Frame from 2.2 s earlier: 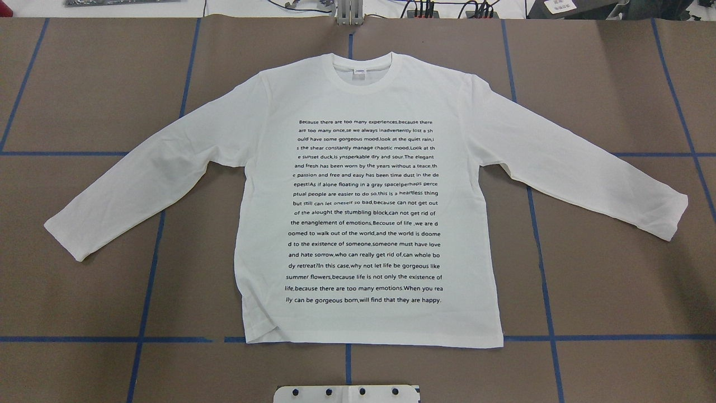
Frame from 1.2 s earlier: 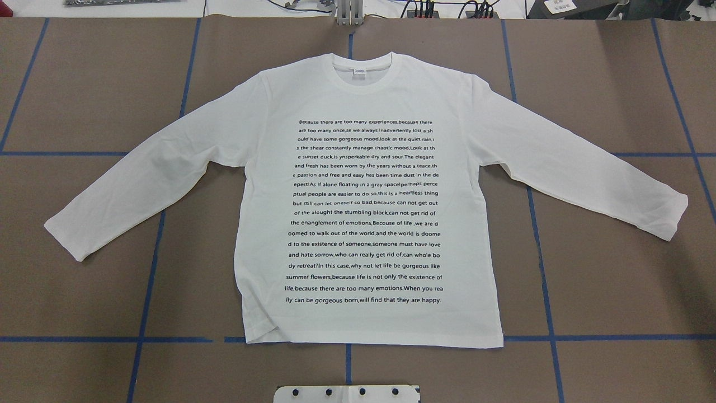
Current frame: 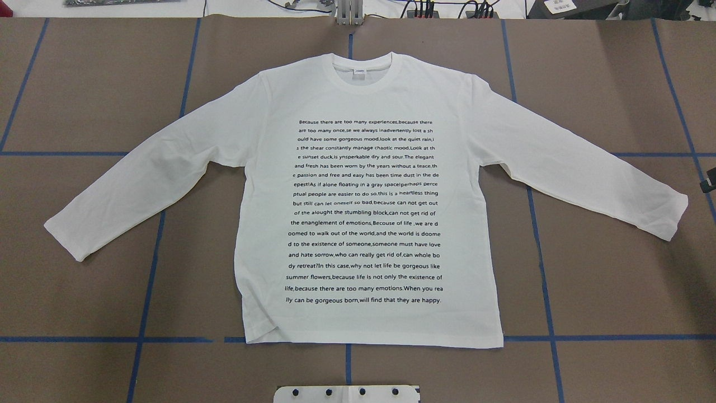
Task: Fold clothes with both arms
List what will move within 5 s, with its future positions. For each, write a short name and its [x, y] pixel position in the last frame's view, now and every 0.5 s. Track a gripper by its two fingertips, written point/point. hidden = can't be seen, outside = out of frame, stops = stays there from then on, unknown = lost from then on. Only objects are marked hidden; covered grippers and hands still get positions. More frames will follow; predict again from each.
white long-sleeve shirt: [362, 195] [362, 195] [362, 195] [362, 195] [362, 195] [362, 195] [359, 195] [348, 195] [338, 197] stops
robot's right gripper: [699, 187]/outside [675, 183]/[712, 186] [668, 186]/[704, 191] [666, 193]/[699, 197] [675, 199]/[685, 200] [669, 191]/[670, 191] [627, 159]/[627, 159] [502, 110]/[503, 111] [373, 111]/[374, 112] [316, 156]/[317, 156] [289, 160]/[290, 160]

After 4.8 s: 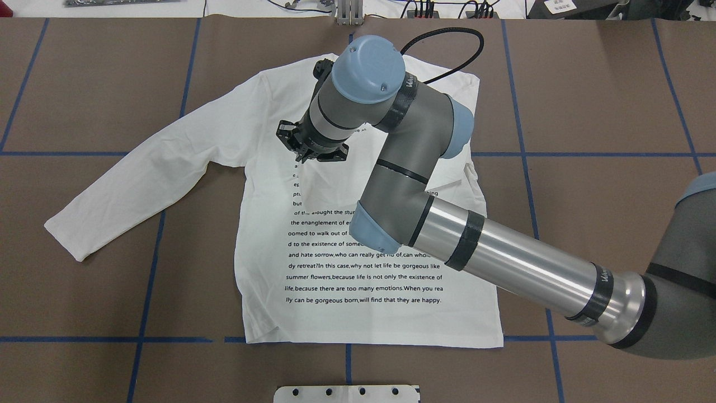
robot's left gripper: outside outside outside outside outside/[21, 180] [38, 191]/[71, 190] [44, 204]/[74, 203] [38, 214]/[68, 212] [43, 221]/[72, 220] [48, 225]/[65, 225] [59, 223]/[60, 223]
robot's right gripper: [301, 159]/[302, 159] [274, 163]/[275, 163] [253, 160]/[271, 167] [260, 144]/[301, 162] [387, 139]/[427, 159] [491, 144]/[535, 156] [537, 147]/[582, 155] [540, 145]/[586, 152] stops

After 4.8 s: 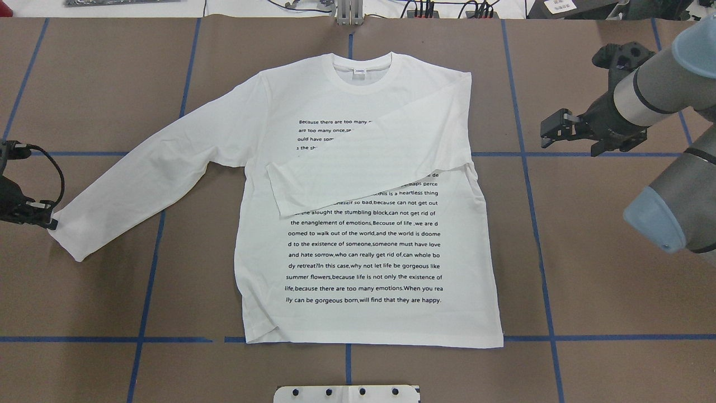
white long-sleeve shirt: [333, 198] [342, 200] [351, 201] [359, 202] [364, 205] stops
robot's left gripper: [53, 226]/[57, 226] [87, 212]/[88, 212] [197, 159]/[198, 159] [324, 115]/[325, 114] [418, 129]/[419, 129] [451, 159]/[451, 158] [463, 172]/[468, 169] [452, 182]/[487, 163] [371, 198]/[410, 183] [333, 191]/[372, 178] [326, 189]/[366, 176]
robot's right gripper: [544, 145]/[590, 152] [553, 144]/[598, 152] [591, 145]/[638, 149] [620, 147]/[667, 151] [631, 151]/[677, 156] [634, 155]/[681, 159] [634, 154]/[680, 159] [608, 160]/[654, 170] [528, 199]/[569, 223] [476, 263]/[510, 295] [473, 306]/[505, 336]

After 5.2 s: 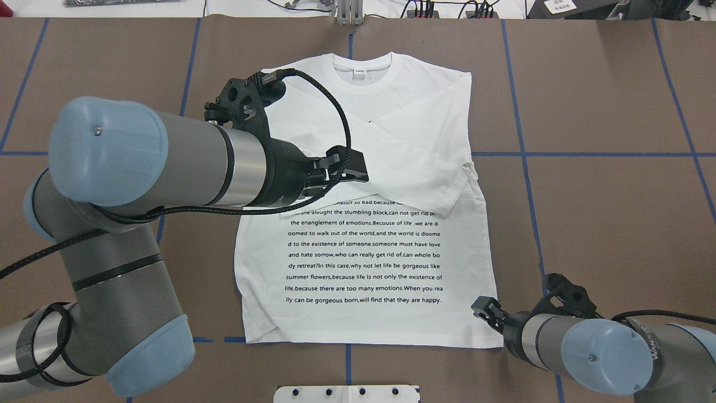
robot's left gripper: [324, 188]/[364, 174] [316, 190]/[356, 176] [307, 193]/[346, 179] [304, 194]/[343, 180] [300, 197]/[340, 182] [265, 254]/[301, 238] [240, 321]/[273, 307] [241, 342]/[270, 331] [243, 343]/[270, 334] [246, 343]/[271, 335] [249, 344]/[272, 338]
robot's right gripper: [478, 312]/[509, 342] [483, 319]/[513, 347] [484, 325]/[510, 348] [487, 332]/[503, 346] [493, 339]/[494, 340] [500, 344]/[501, 345] [510, 347]/[511, 348] stops

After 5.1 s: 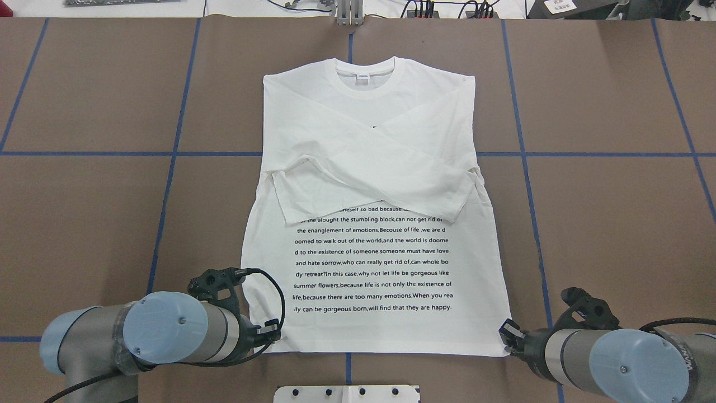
white long-sleeve shirt: [373, 214] [373, 214] [373, 214] [374, 215] [380, 221] [384, 230] [386, 233] [386, 215] [383, 181] [383, 168] [383, 159]
robot's left gripper: [250, 344]/[272, 338] [251, 344]/[270, 338] [254, 342]/[266, 339] [257, 331]/[258, 331] [247, 329]/[248, 329] [253, 344]/[254, 344] [263, 325]/[263, 325] [285, 290]/[285, 290] [292, 207]/[292, 207] [281, 140]/[281, 140] [282, 117]/[282, 117]
robot's right gripper: [510, 347]/[511, 348] [510, 348]/[511, 348] [510, 348]/[511, 349] [514, 347]/[515, 348] [524, 352]/[526, 353] [542, 360]/[543, 361] [554, 336]/[555, 338] [549, 288]/[550, 290] [523, 207]/[524, 208] [511, 130]/[512, 131] [497, 96]/[498, 97]

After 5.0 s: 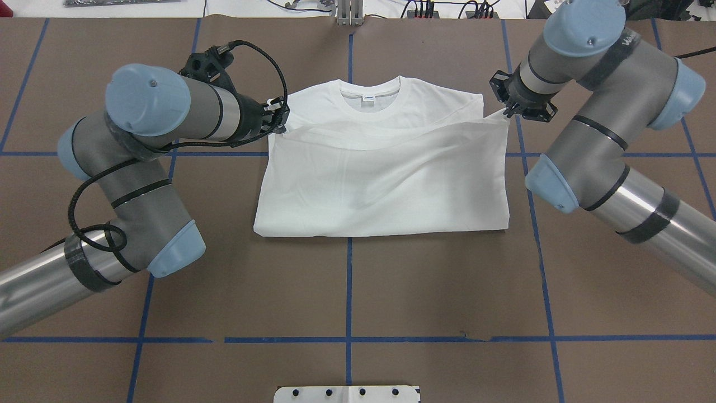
white long-sleeve shirt: [383, 160] [385, 152] [379, 145] stops
robot's left gripper: [282, 118]/[282, 118] [281, 110]/[281, 110] [263, 92]/[263, 92] [253, 92]/[253, 92] [249, 95]/[254, 91] [247, 97]/[257, 90] [247, 103]/[258, 95] [238, 112]/[250, 104] stops
robot's right gripper: [498, 98]/[499, 98] [491, 93]/[492, 94] [487, 92]/[488, 92] [486, 91]/[487, 92] [475, 82]/[484, 87] [474, 82]/[492, 93] [489, 137]/[509, 153] [490, 168]/[512, 187] [485, 184]/[506, 201] [490, 190]/[500, 199] [497, 197]/[498, 198]

